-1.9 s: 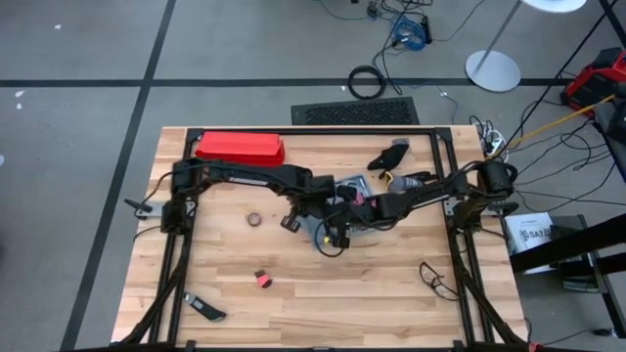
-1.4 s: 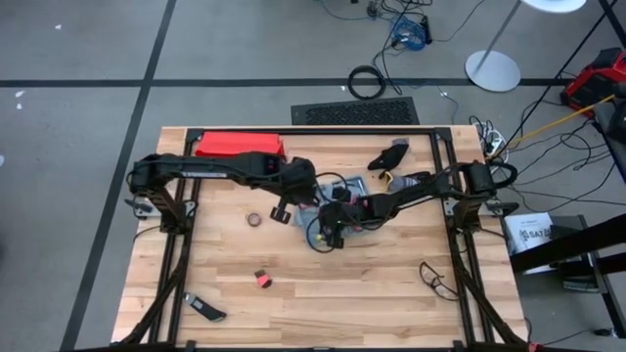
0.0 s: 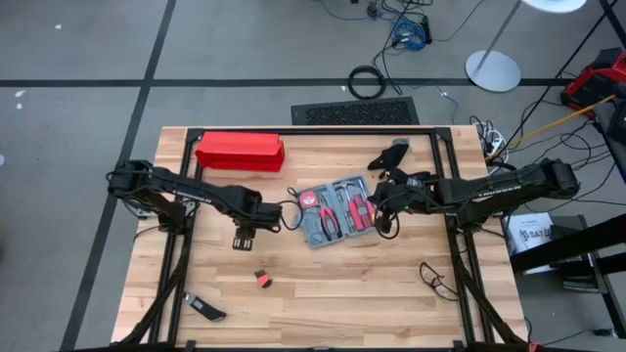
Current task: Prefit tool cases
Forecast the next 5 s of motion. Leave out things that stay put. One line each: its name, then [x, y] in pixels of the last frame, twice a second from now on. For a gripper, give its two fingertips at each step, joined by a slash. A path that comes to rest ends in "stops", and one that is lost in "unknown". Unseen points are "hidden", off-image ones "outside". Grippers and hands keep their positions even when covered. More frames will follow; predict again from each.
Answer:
robot's left gripper: [253, 220]/[251, 231] [257, 219]/[255, 229] [276, 222]/[276, 222] [316, 233]/[316, 233] [314, 241]/[314, 242] [316, 242]/[315, 243] [315, 239]/[312, 244] [312, 199]/[310, 204] [307, 205]/[306, 208] stops
robot's right gripper: [367, 199]/[367, 199] [366, 198]/[366, 198] [368, 199]/[368, 199] [375, 202]/[375, 202] [376, 204]/[376, 204] [375, 209]/[375, 209] [375, 209]/[375, 209] [343, 222]/[343, 222] [320, 238]/[320, 238] [314, 240]/[314, 240] [313, 237]/[313, 237]

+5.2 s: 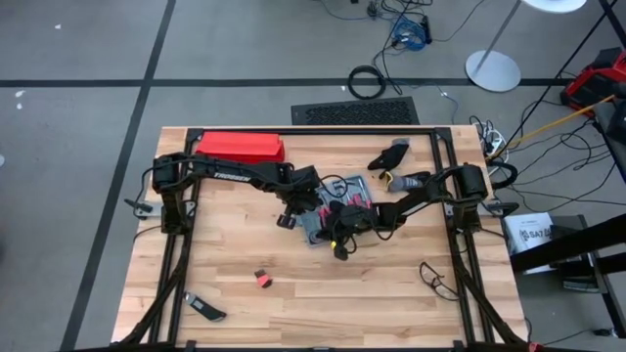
robot's left gripper: [306, 208]/[305, 211] [306, 208]/[305, 211] [298, 204]/[297, 207] [275, 223]/[274, 227] [267, 247]/[263, 257] [260, 270]/[256, 280] [261, 268]/[258, 277] [251, 274]/[248, 284] [250, 277]/[247, 287] [254, 271]/[251, 281] [260, 264]/[259, 273]
robot's right gripper: [316, 236]/[316, 236] [313, 239]/[313, 239] [313, 233]/[313, 233] [343, 222]/[343, 222] [352, 233]/[351, 232] [348, 251]/[347, 245] [329, 264]/[327, 257] [323, 263]/[320, 256] [321, 260]/[318, 253] [316, 256]/[314, 249] [292, 268]/[290, 262]

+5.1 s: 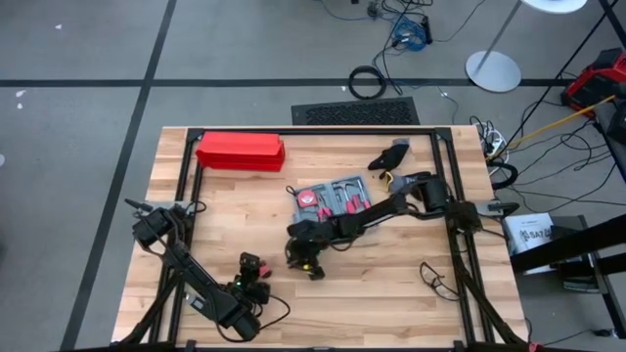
hex key set in pink holder: [264, 269] [272, 261] [276, 254] [278, 253] [281, 252] [284, 251] [285, 251] [284, 251] [283, 251] [283, 251] hidden
robot's left gripper: [262, 263]/[261, 272] [270, 256]/[269, 265] [274, 248]/[274, 255] [266, 248]/[265, 253] [274, 250]/[274, 255] [282, 246]/[282, 251] [285, 241]/[285, 246] [282, 246]/[282, 251] stops
robot's right gripper: [289, 268]/[287, 263] [278, 263]/[278, 263] [279, 263]/[279, 263] [283, 256]/[283, 256] [286, 246]/[286, 246] [285, 250]/[285, 250] [285, 252]/[285, 252] stops

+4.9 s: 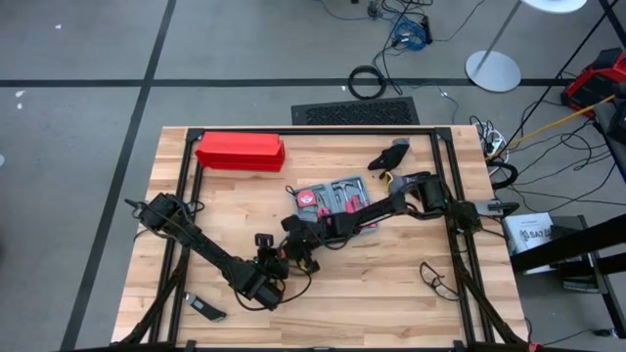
hex key set in pink holder: hidden hidden hidden hidden [294, 268] [311, 270] stops
robot's left gripper: [280, 248]/[280, 253] [280, 248]/[280, 253] [280, 248]/[281, 253] [283, 249]/[284, 254] [285, 252]/[285, 257] [286, 253]/[286, 258] [299, 263]/[300, 268] [307, 274]/[308, 280] [304, 278]/[306, 283] [298, 282]/[302, 291] [305, 266]/[313, 277]
robot's right gripper: [284, 256]/[282, 253] [284, 254]/[281, 246] [284, 254]/[281, 247] [284, 256]/[281, 249] [284, 255]/[281, 247] [311, 249]/[307, 242] [315, 270]/[312, 262] [327, 274]/[324, 266] [324, 276]/[321, 268] stops

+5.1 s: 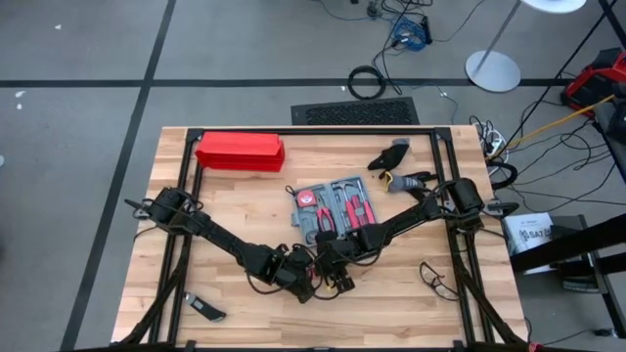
hex key set in pink holder: [311, 274] [313, 276] hidden [304, 284] [303, 283] [302, 282] [301, 274] [299, 266] [298, 259] hidden hidden
robot's left gripper: [305, 266]/[313, 277] [312, 272]/[317, 278] [318, 273]/[319, 274] [317, 272]/[317, 273] [286, 260]/[286, 260] [275, 251]/[275, 252] [276, 245]/[277, 245] [277, 243]/[277, 244] [276, 236]/[276, 236] [274, 212]/[275, 213] [274, 203]/[274, 203]
robot's right gripper: [323, 276]/[320, 268] [323, 276]/[320, 268] [320, 277]/[317, 270] [313, 277]/[310, 269] [308, 283]/[305, 275] [300, 285]/[297, 277] [297, 280]/[295, 276] [297, 280]/[297, 280] [300, 249]/[300, 249] [309, 210]/[309, 210] [306, 210]/[306, 210]

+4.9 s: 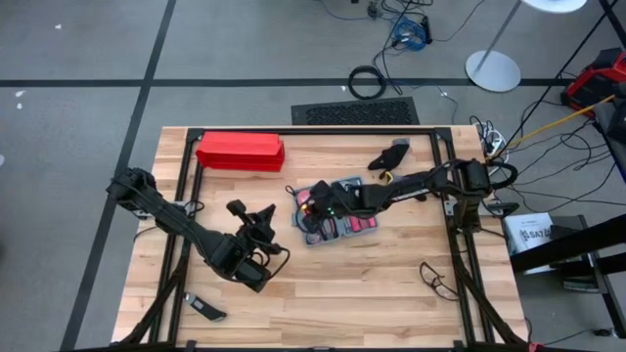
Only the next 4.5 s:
robot's left gripper: [275, 205]/[275, 205] [271, 201]/[272, 201] [271, 207]/[271, 207] [285, 211]/[285, 212] [288, 216]/[288, 216] [301, 218]/[301, 218] stops
robot's right gripper: [306, 208]/[306, 208] [304, 216]/[304, 216] [302, 218]/[302, 218] [304, 216]/[304, 216] [310, 221]/[310, 221] [314, 223]/[314, 223] [305, 226]/[305, 226] [302, 220]/[302, 220] [305, 224]/[305, 224] [307, 228]/[307, 228]

